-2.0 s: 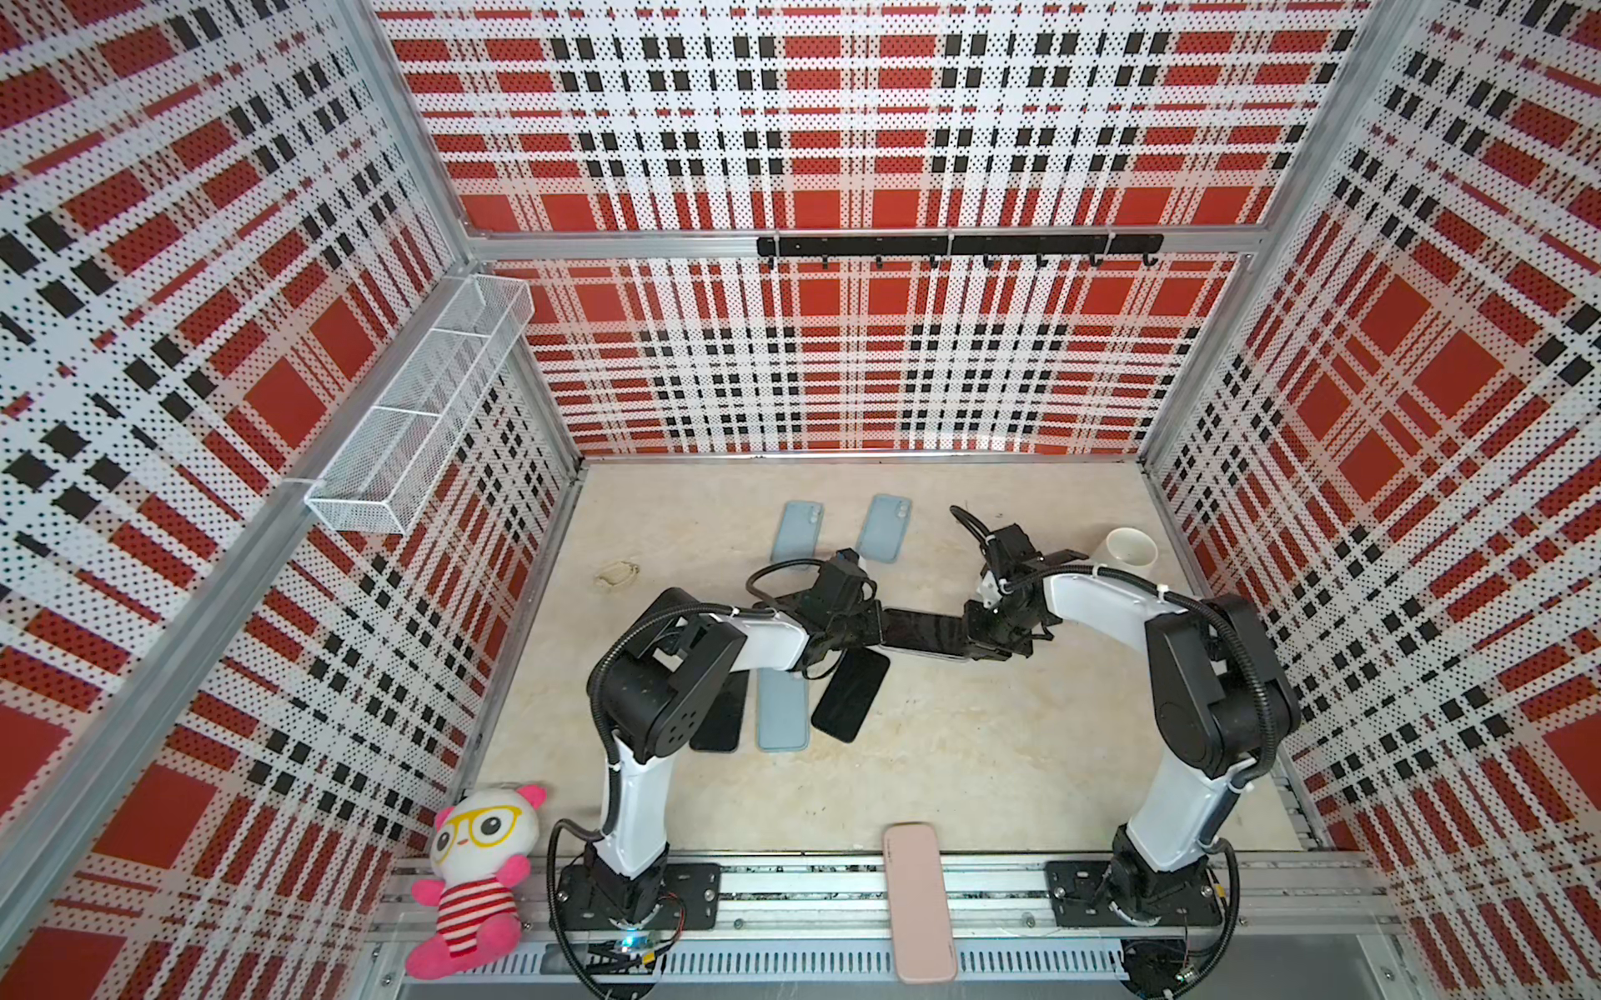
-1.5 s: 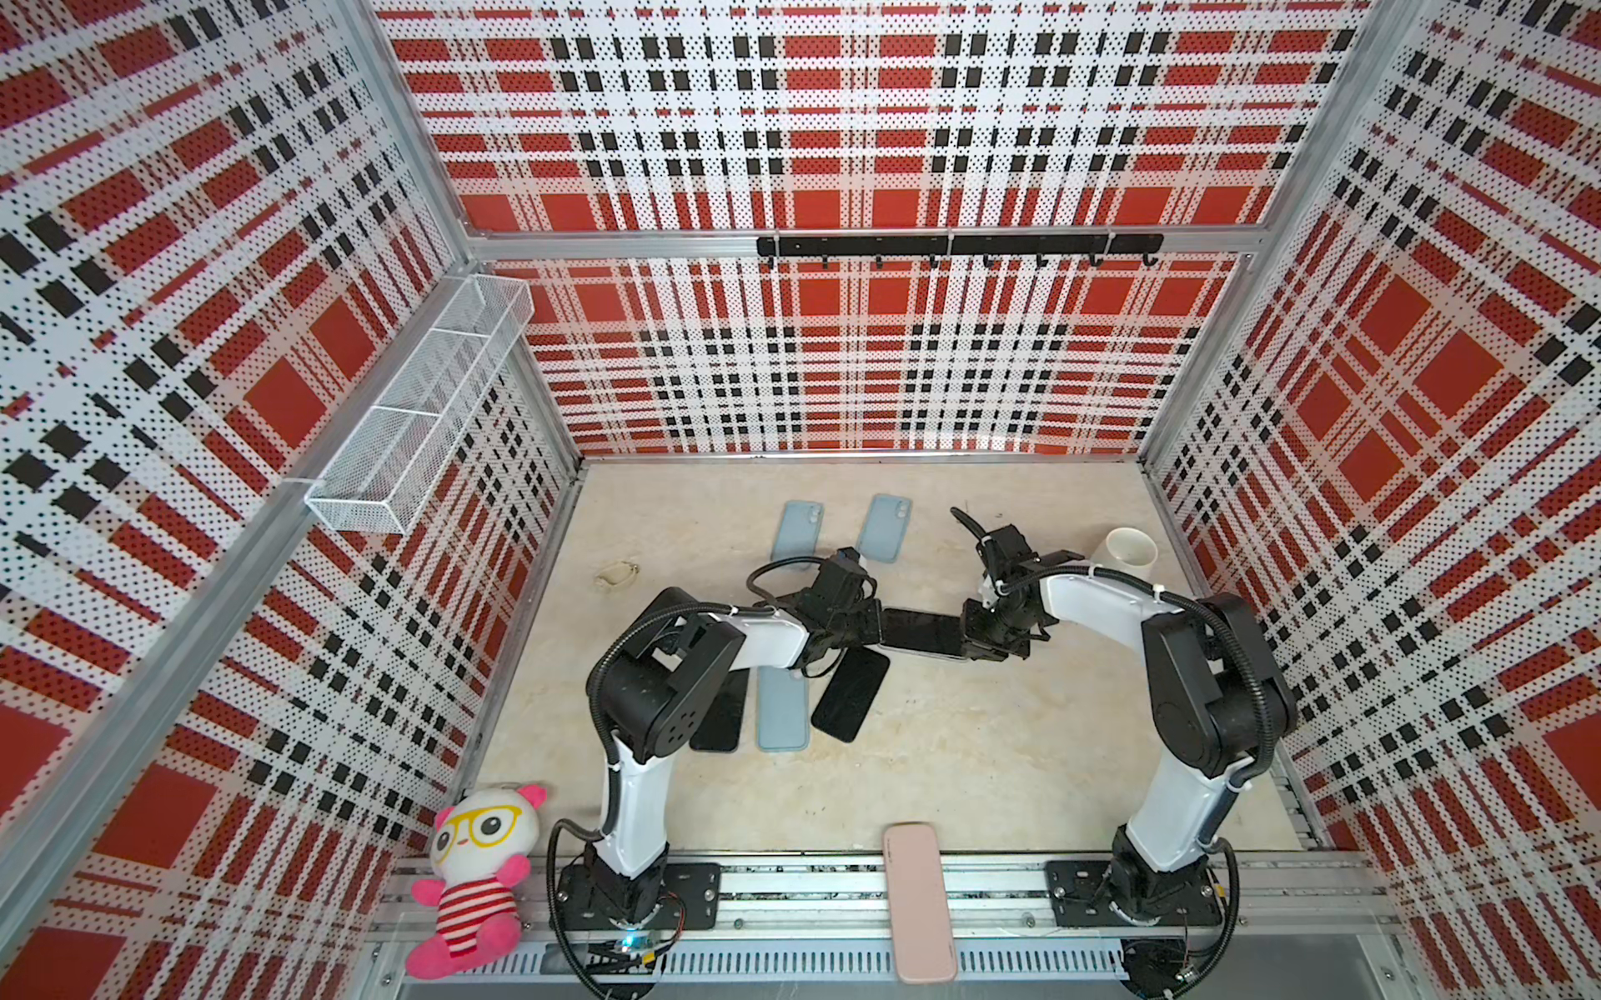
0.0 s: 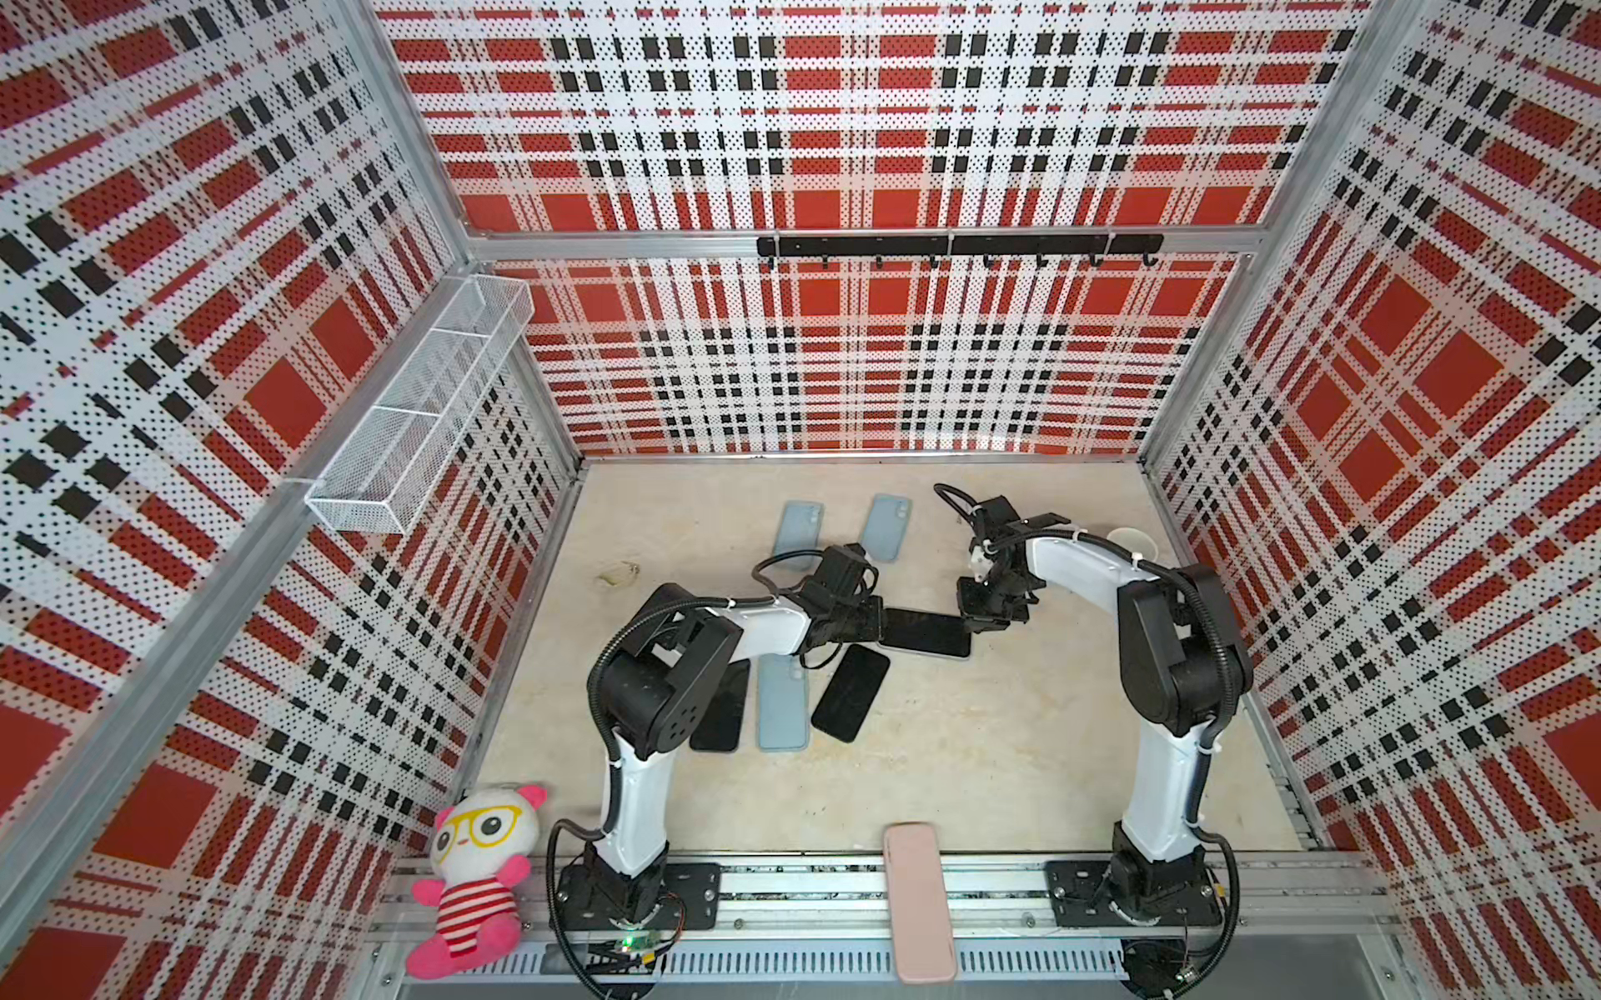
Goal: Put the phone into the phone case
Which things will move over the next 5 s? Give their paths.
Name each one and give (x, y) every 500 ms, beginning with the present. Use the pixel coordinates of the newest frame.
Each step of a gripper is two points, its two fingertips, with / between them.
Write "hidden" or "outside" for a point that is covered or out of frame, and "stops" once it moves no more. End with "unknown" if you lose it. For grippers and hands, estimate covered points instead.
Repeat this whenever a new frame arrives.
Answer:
black phone in dark case: (926, 632) (926, 632) (928, 632) (928, 632) (928, 632) (928, 632) (928, 632) (928, 633) (928, 635) (960, 611) (990, 582)
robot's left gripper: (880, 624)/(887, 624) (881, 623)/(888, 623) (884, 623)/(891, 623) (886, 623)/(894, 623) (871, 621)/(899, 622) (824, 636)/(880, 634) (813, 649)/(869, 644) (814, 647)/(870, 642) (811, 639)/(868, 634) (805, 602)/(862, 599) (784, 549)/(842, 556)
robot's right gripper: (969, 628)/(977, 629) (968, 632)/(972, 632) (974, 645)/(993, 647) (966, 641)/(976, 644) (965, 581)/(989, 580) (936, 596)/(982, 562) (943, 641)/(961, 590) (938, 659)/(947, 608) (935, 663)/(943, 616) (937, 650)/(951, 613) (987, 591)/(1026, 577)

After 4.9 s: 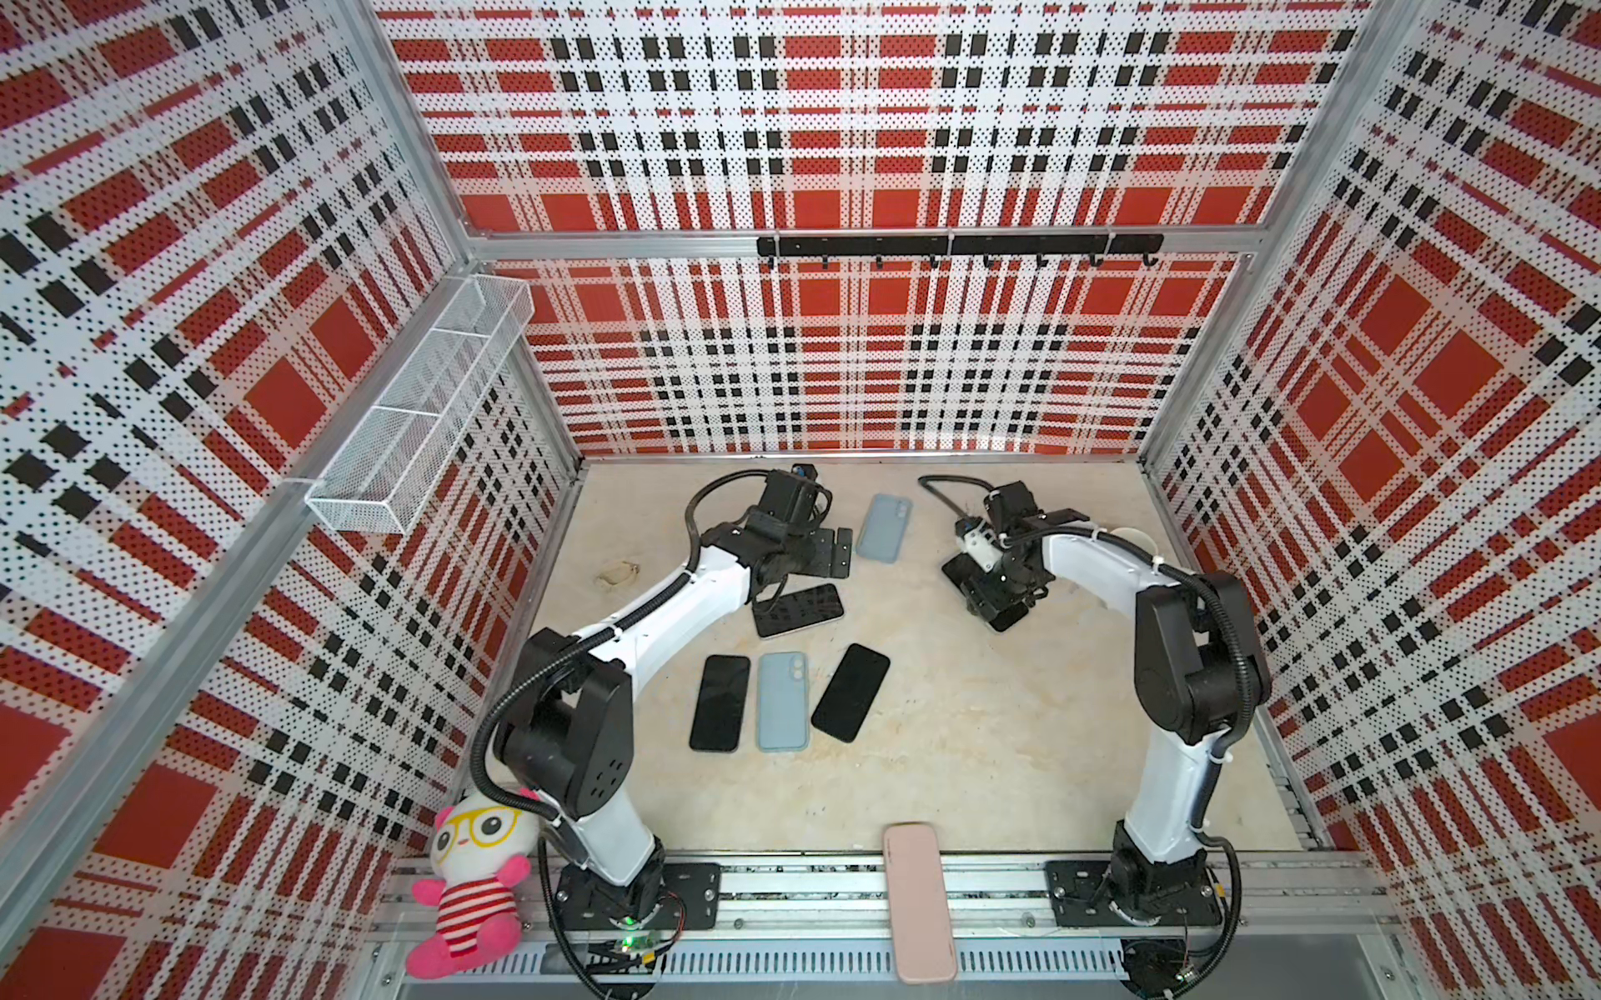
black phone in dark case: (986, 592) (1009, 540) stops
light blue phone case: (883, 527) (883, 527) (883, 527) (883, 527) (885, 527) (888, 527) (923, 605) (938, 642) stops
robot's left gripper: (790, 544)/(848, 550) (772, 565)/(827, 575) (773, 566)/(826, 578) (833, 546)/(867, 553) (856, 515)/(881, 519) (866, 540)/(867, 540) (894, 618)/(897, 619) (909, 588)/(934, 604) (927, 570)/(947, 596) (935, 594)/(952, 623) (943, 589)/(959, 616)
robot's right gripper: (974, 609)/(1008, 587) (998, 529)/(1040, 529) (992, 527)/(1047, 532) (979, 581)/(1041, 585) (981, 610)/(1038, 617) (982, 627)/(1035, 633) (978, 641)/(1036, 647) (1001, 631)/(1058, 643) (1012, 648)/(1071, 660) stops

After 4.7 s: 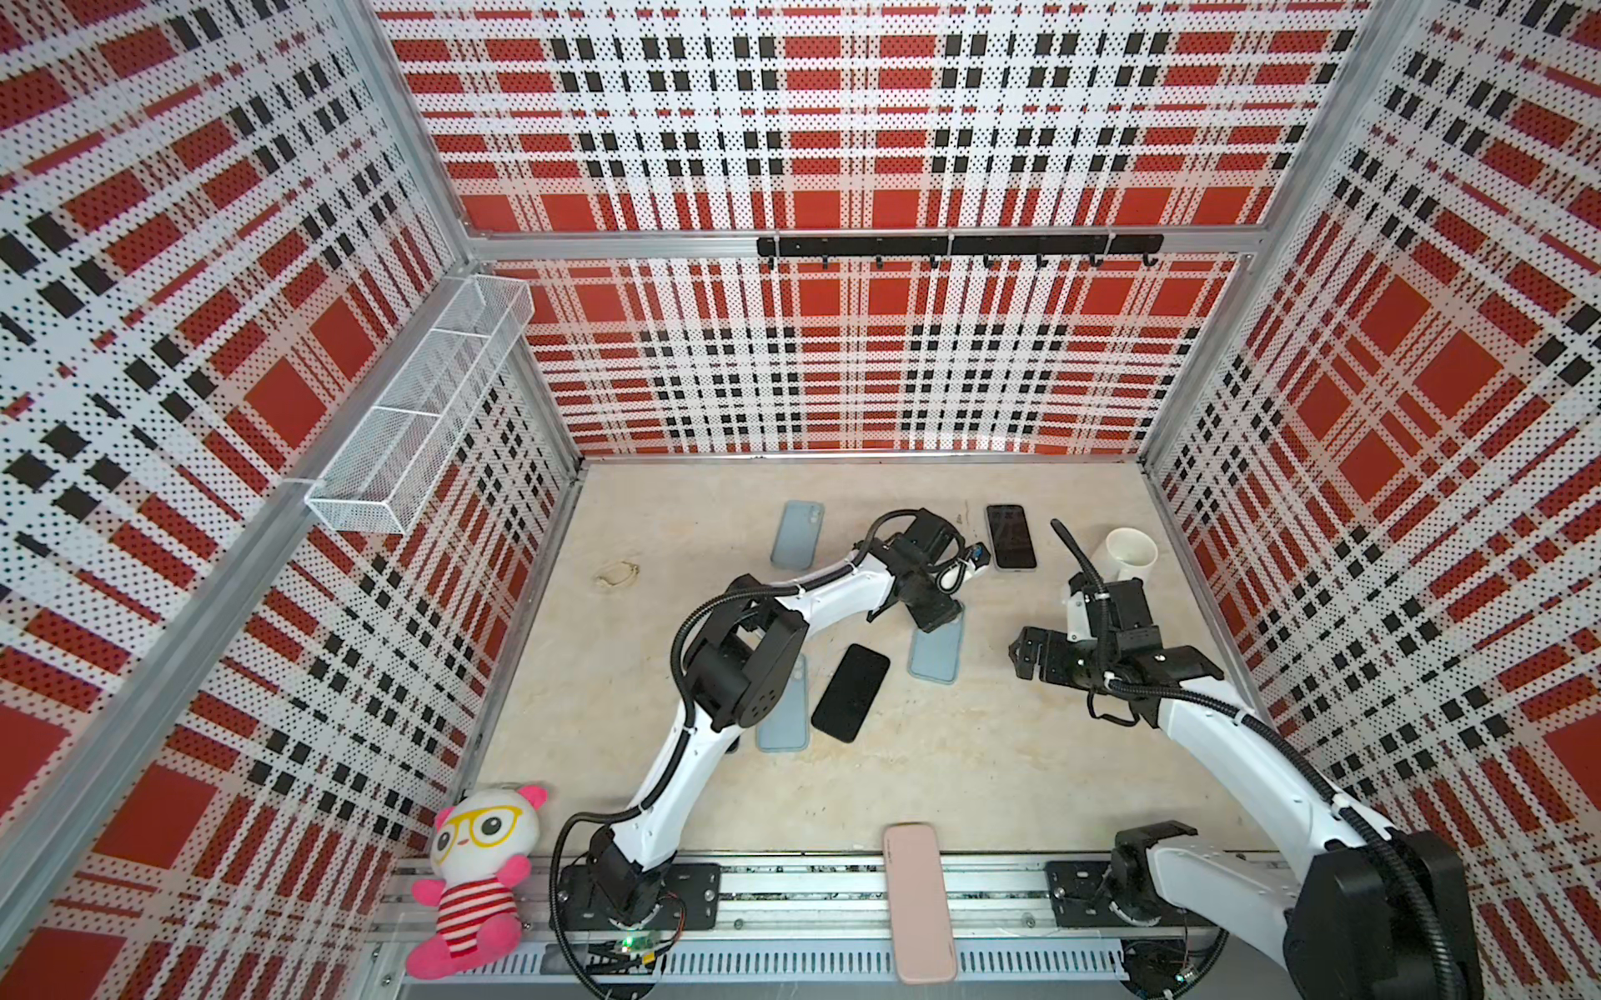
light blue phone case: (936, 640) (936, 640) (961, 642) (925, 616) stops
black smartphone: (850, 692) (850, 692) (850, 692) (850, 692) (850, 692) (850, 692) (850, 692) (850, 692) (850, 692) (850, 663) (844, 626)
robot's left gripper: (938, 592)/(955, 619) (945, 590)/(959, 615) (941, 598)/(942, 599) (871, 599)/(872, 600) (861, 598)/(875, 597) (856, 591)/(914, 606) (837, 664)/(890, 693) (829, 681)/(881, 710) (834, 681)/(873, 700) (829, 666)/(871, 680) (832, 617)/(872, 608)
robot's right gripper: (1013, 651)/(1072, 662) (1013, 651)/(1071, 663) (1012, 652)/(1071, 663) (1004, 644)/(1062, 654) (999, 647)/(1056, 655) (996, 631)/(1053, 638) (995, 620)/(1050, 625) (999, 628)/(1055, 634) (999, 633)/(1056, 639) (989, 631)/(1044, 635) (929, 626)/(976, 621)

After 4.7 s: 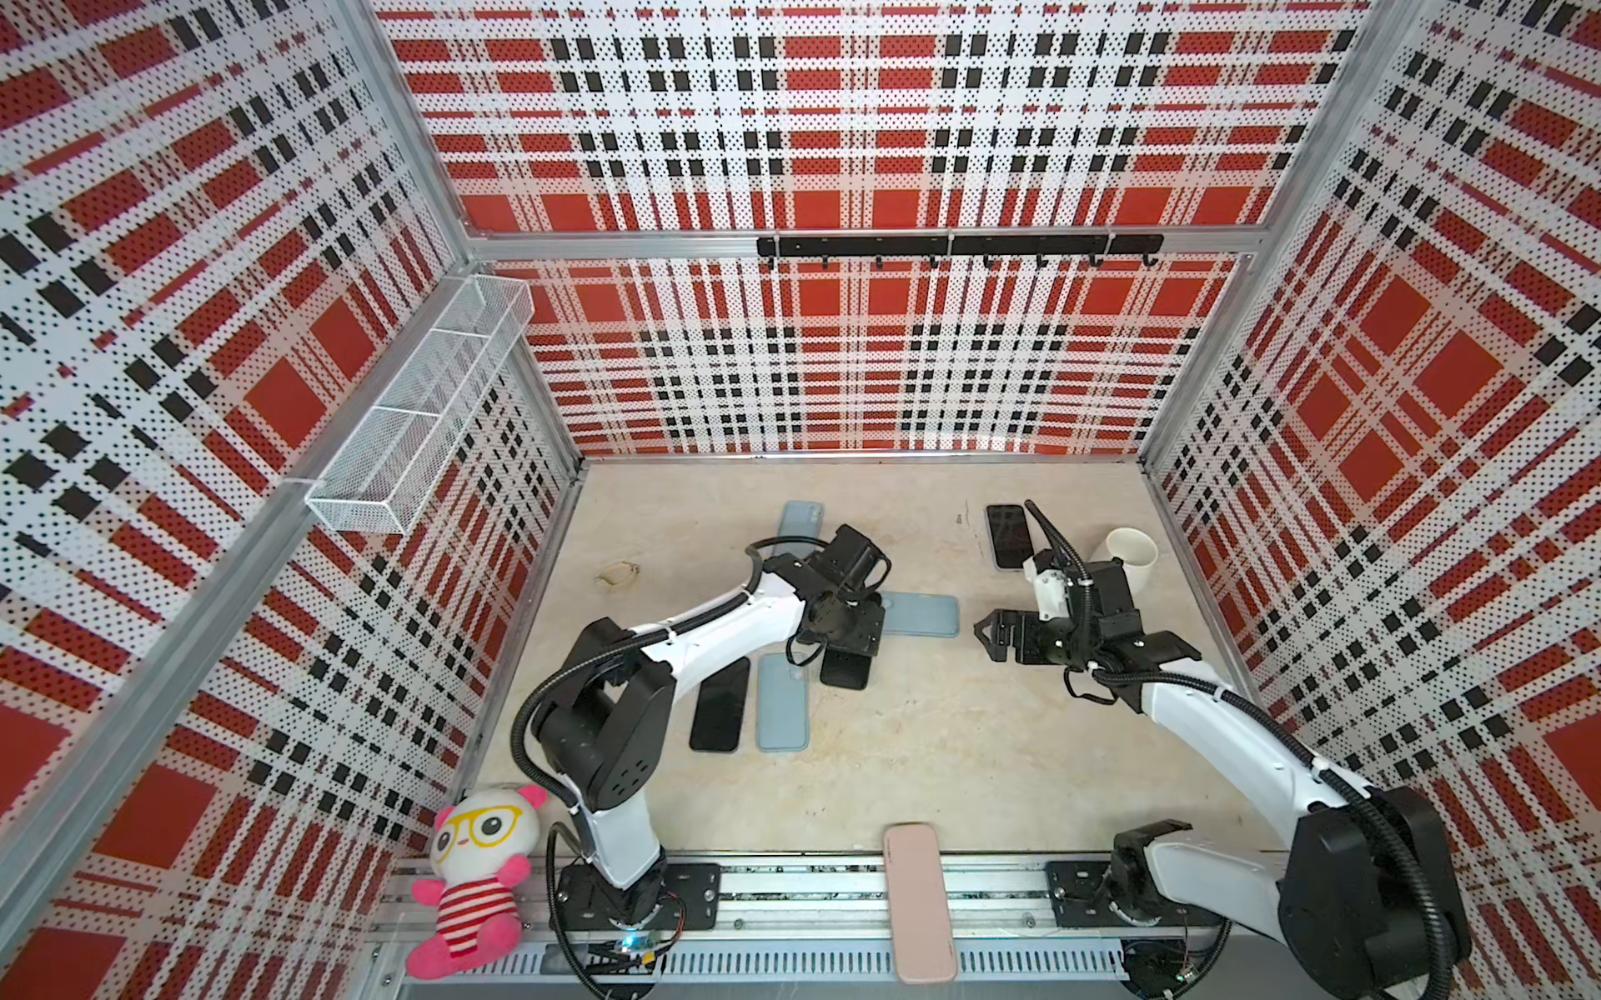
light blue phone case: (913, 612) (913, 612) (913, 612) (913, 612) (913, 612) (913, 612) (913, 612) (913, 612) (917, 617) (896, 663) (893, 681)
black smartphone: (850, 642) (841, 615) (848, 612) (853, 610) (882, 594) (954, 556) (1015, 581) (1016, 603) (1015, 611) (998, 619) (965, 654)
robot's left gripper: (832, 634)/(876, 640) (824, 616)/(859, 594) (828, 625)/(845, 586) (834, 618)/(847, 577) (835, 614)/(848, 574) (821, 603)/(843, 557) (849, 565)/(878, 556) (857, 595)/(882, 595) (874, 611)/(876, 611) (847, 658)/(848, 658) (837, 668)/(859, 668)
robot's right gripper: (976, 630)/(1029, 631) (898, 622)/(939, 618) (848, 620)/(872, 615) (844, 617)/(864, 612) (853, 617)/(858, 616) (901, 587)/(905, 586) (1034, 588)/(1038, 590) (1023, 617)/(1027, 618) (1023, 621)/(1026, 623) (1018, 621)/(1021, 623) (976, 667)/(979, 669)

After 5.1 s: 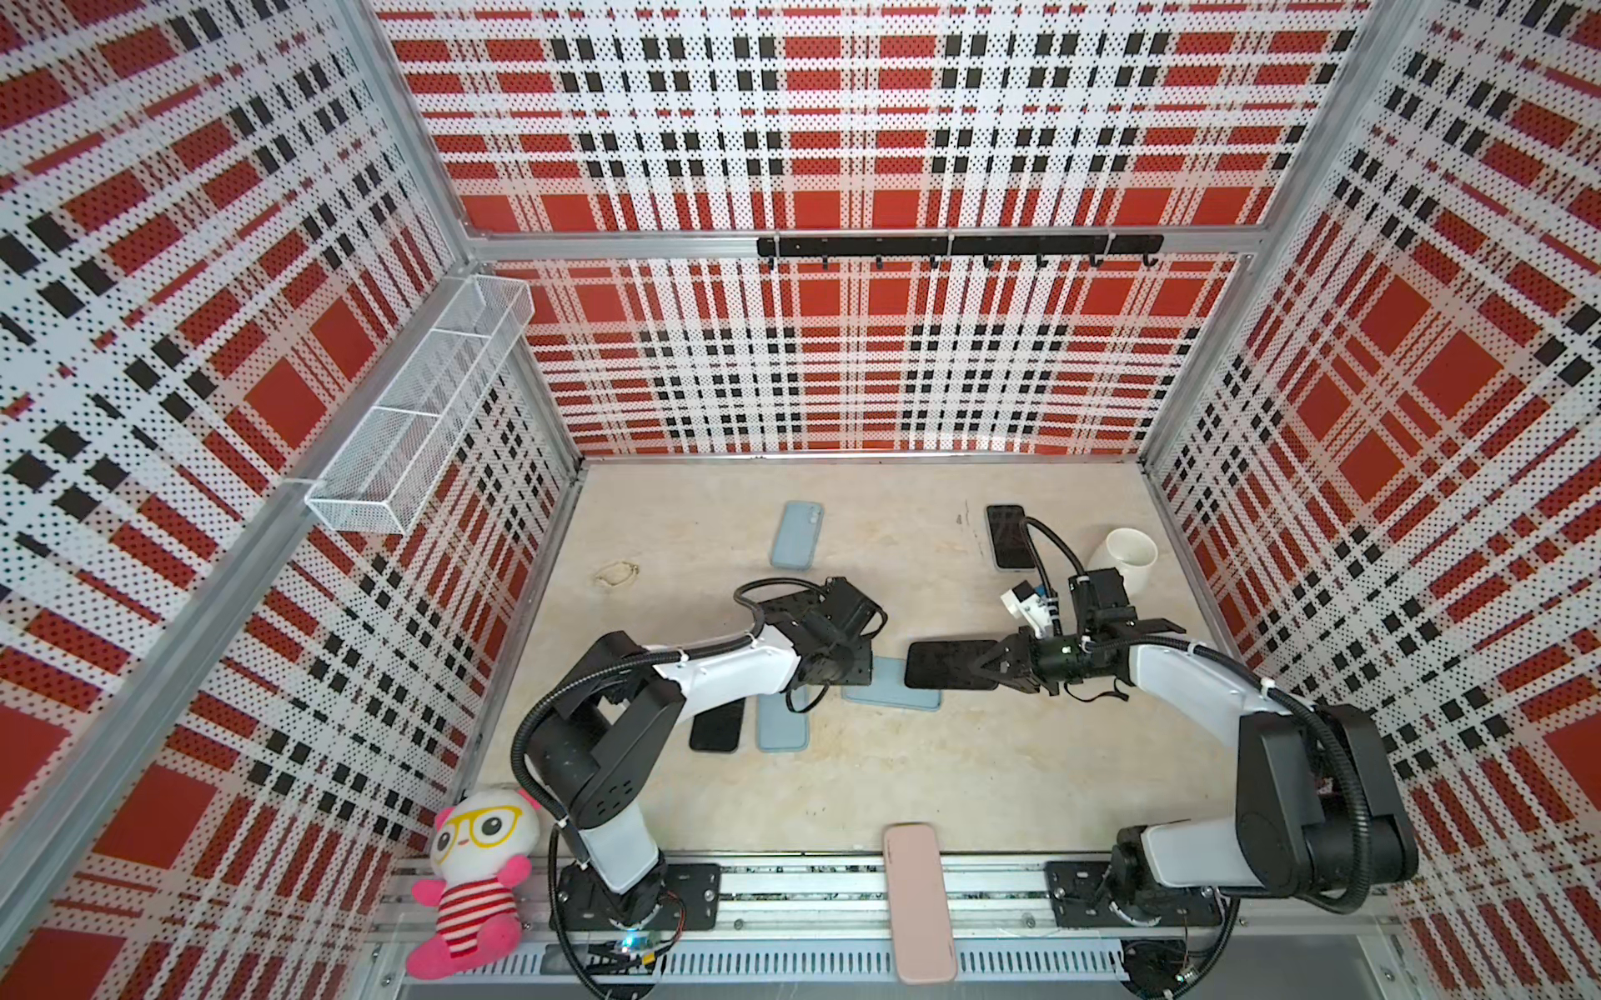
black smartphone: (958, 662) (943, 667) (929, 670) (916, 672) (903, 665) (888, 675) (891, 677) (898, 676) stops
robot's right gripper: (972, 669)/(974, 671) (957, 674)/(960, 676) (946, 683)/(948, 686) (933, 682)/(935, 685) (919, 677)/(921, 679) (907, 685)/(909, 687) (907, 687)/(909, 689) (910, 681)/(920, 688) (923, 667)/(941, 672) (938, 674)/(957, 677) (950, 687)/(960, 689)

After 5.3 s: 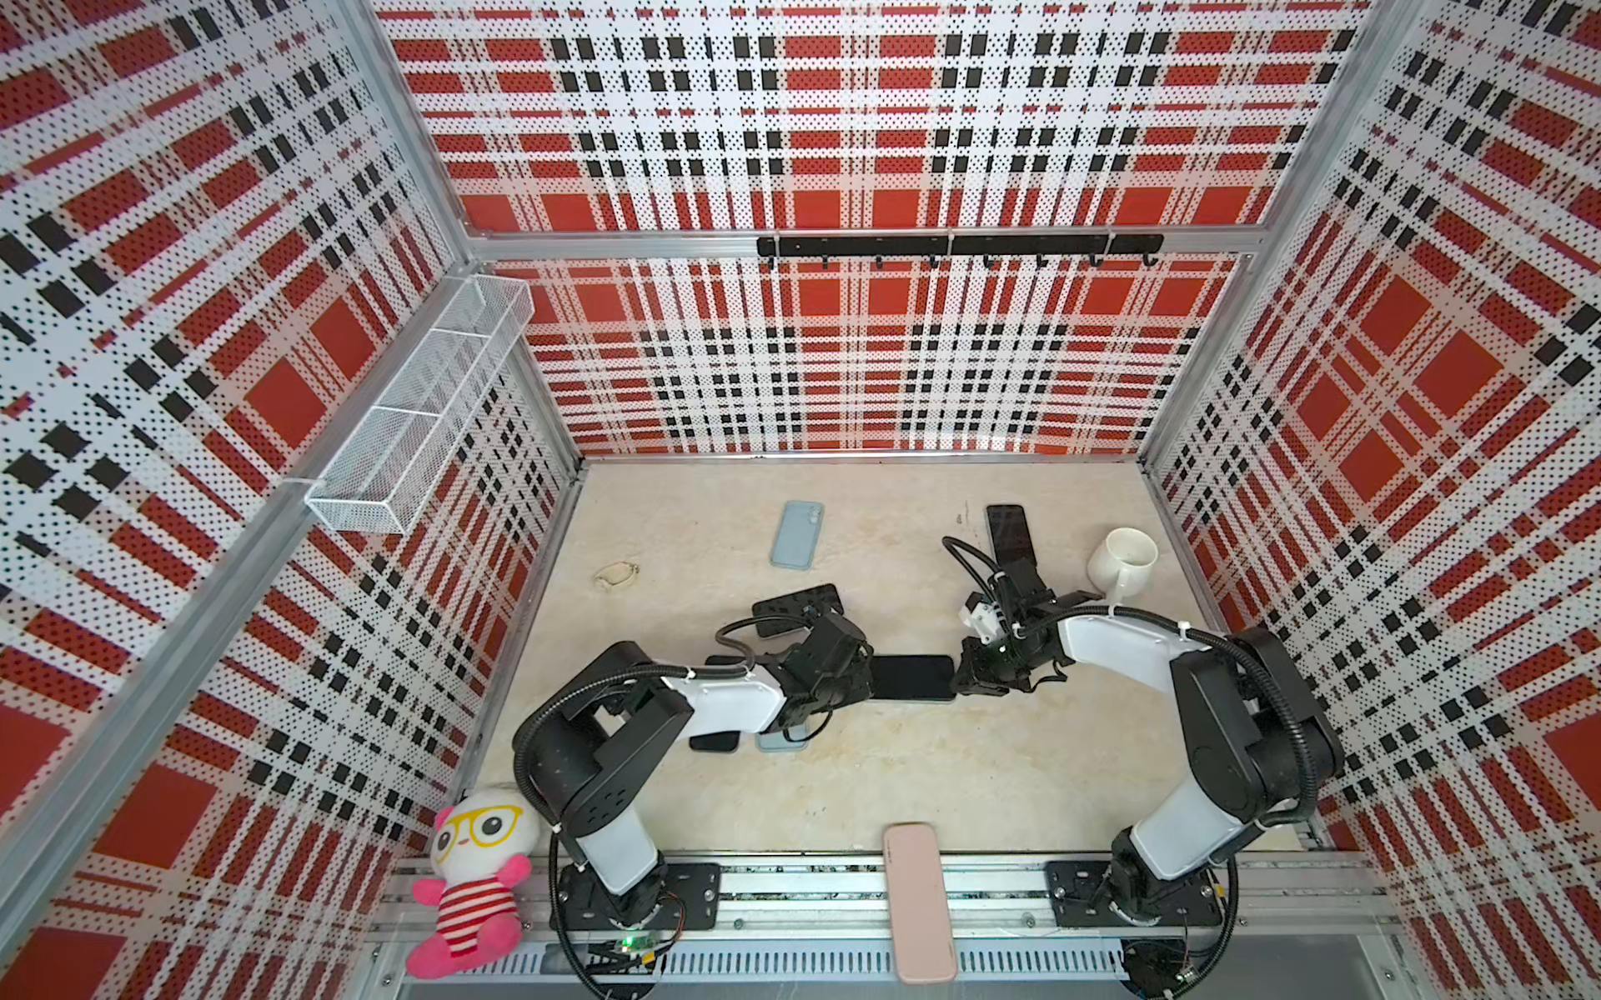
robot's left gripper: (857, 681)/(869, 677) (857, 678)/(869, 674) (857, 675)/(867, 673) (857, 673)/(867, 670) (854, 671)/(864, 669) (855, 670)/(865, 668) (856, 669)/(867, 667) (857, 667)/(867, 665) (857, 666)/(867, 664) (858, 662)/(866, 660) (842, 605)/(867, 603)
robot's right gripper: (952, 689)/(957, 690) (952, 696)/(956, 697) (953, 704)/(956, 704) (953, 705)/(955, 705) (957, 694)/(966, 694) (951, 659)/(960, 658) (952, 669)/(957, 668) (949, 669)/(958, 668) (943, 667)/(958, 666) (946, 667)/(954, 666) (941, 636)/(963, 622)

